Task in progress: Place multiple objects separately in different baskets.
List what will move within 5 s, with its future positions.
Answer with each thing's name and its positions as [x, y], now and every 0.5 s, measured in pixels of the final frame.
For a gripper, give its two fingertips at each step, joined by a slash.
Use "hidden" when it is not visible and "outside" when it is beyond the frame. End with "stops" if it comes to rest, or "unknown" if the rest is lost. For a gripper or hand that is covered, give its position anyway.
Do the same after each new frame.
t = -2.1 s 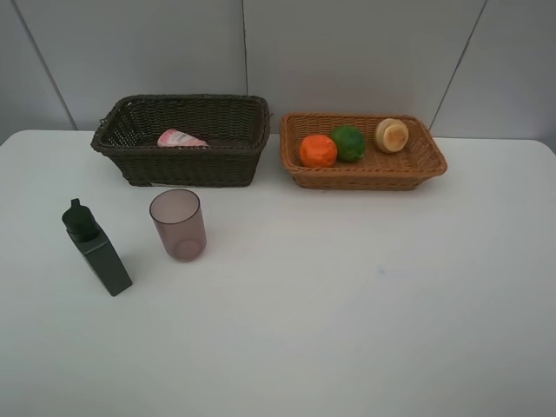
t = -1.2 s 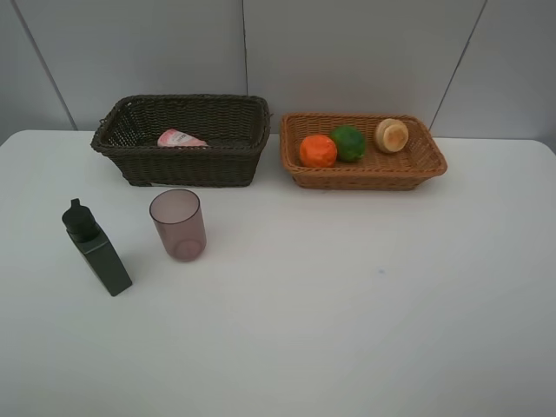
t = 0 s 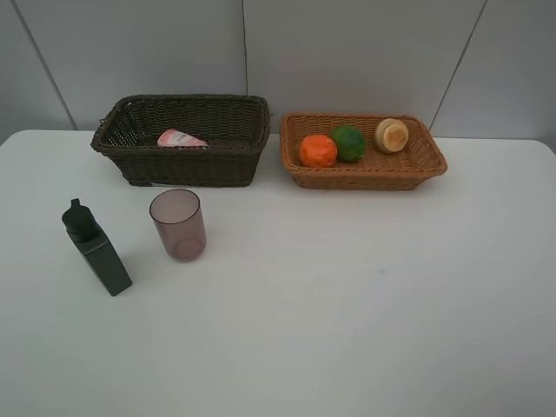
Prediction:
dark green pump bottle: [97, 249] [97, 249] [97, 249] [97, 249] [97, 249] [100, 248] [100, 248] [99, 248] [97, 250] [92, 256] [90, 258]
black robot gripper: outside [0, 217]/[61, 205] [14, 234]/[91, 211] [24, 244]/[102, 219] [31, 258]/[106, 232] [44, 259]/[112, 229] [49, 259]/[115, 226] [50, 259]/[116, 226] [49, 261]/[115, 226] [43, 259]/[108, 218] [40, 260]/[101, 213]

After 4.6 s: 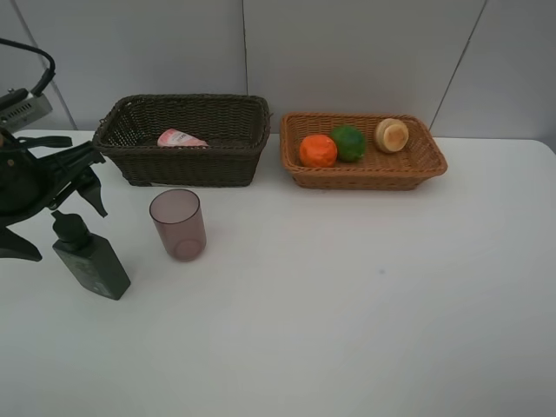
dark green pump bottle: [90, 258] [90, 258] [90, 258] [90, 258] [90, 259] [87, 260] [65, 245] [25, 133] [86, 89] [132, 99] [137, 121]
black robot gripper: [41, 259]/[106, 216] [39, 261]/[99, 211] [46, 265]/[102, 214] [60, 284]/[109, 231] [74, 271]/[99, 244] [71, 272]/[97, 245] [49, 255]/[80, 231] [7, 130]/[44, 126] [67, 82]/[104, 82] [118, 95]/[146, 95] [120, 121]/[149, 121]

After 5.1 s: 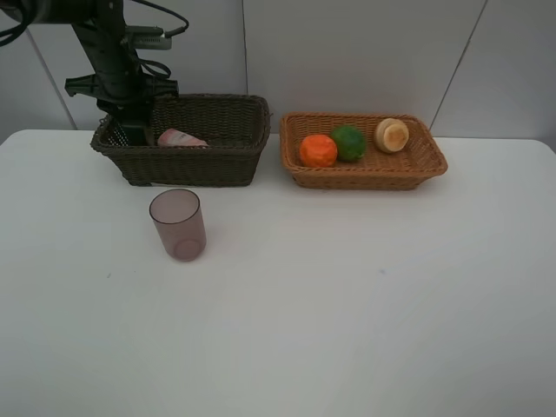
translucent mauve cup: [178, 225] [178, 225] [178, 225] [178, 225] [178, 225] [178, 225] [178, 225] [178, 225] [177, 223] [175, 220] [172, 215]
black robot gripper: [121, 125]/[149, 125] [114, 113]/[156, 109] [103, 89]/[158, 89] [105, 112]/[166, 115] [101, 182]/[164, 191] [110, 192]/[170, 201] [118, 203]/[176, 211] [127, 214]/[181, 220] [146, 223]/[166, 221] [150, 220]/[163, 218] [148, 216]/[160, 214]

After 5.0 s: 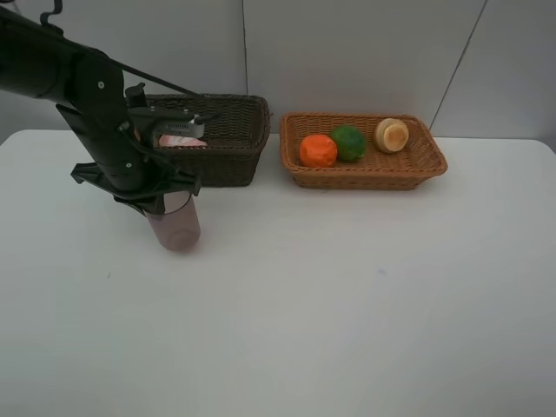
translucent mauve cup: [172, 215] [180, 139] [205, 100] [227, 113] [234, 136] stops
black robot gripper: [148, 215]/[160, 214] [153, 133]/[165, 131] [181, 95]/[191, 93] [205, 107]/[215, 106] [211, 129]/[220, 128] [194, 131]/[225, 131] [95, 111]/[141, 109] [0, 91]/[60, 88] outside outside outside

